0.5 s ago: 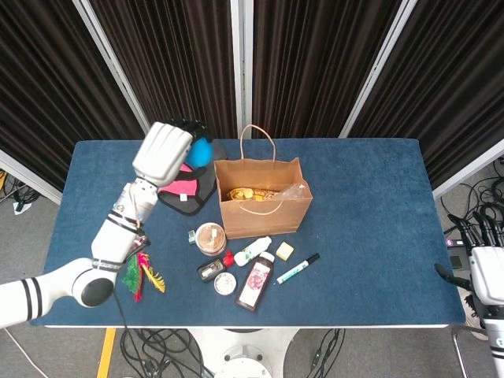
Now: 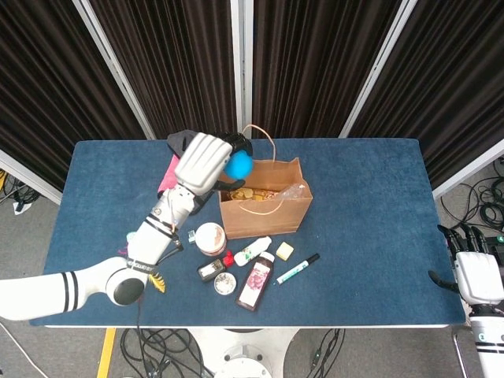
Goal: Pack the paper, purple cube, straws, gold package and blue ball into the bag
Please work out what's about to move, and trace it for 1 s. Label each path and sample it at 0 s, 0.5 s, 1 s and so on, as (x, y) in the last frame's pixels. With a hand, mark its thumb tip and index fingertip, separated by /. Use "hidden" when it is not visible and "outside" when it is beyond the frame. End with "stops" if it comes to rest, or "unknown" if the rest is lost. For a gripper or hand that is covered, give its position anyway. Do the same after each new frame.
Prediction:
blue ball: (238, 165) (255, 175) (264, 186)
left robot hand: (244, 182)/(251, 154) (261, 192)/(270, 161) (246, 180)/(258, 138)

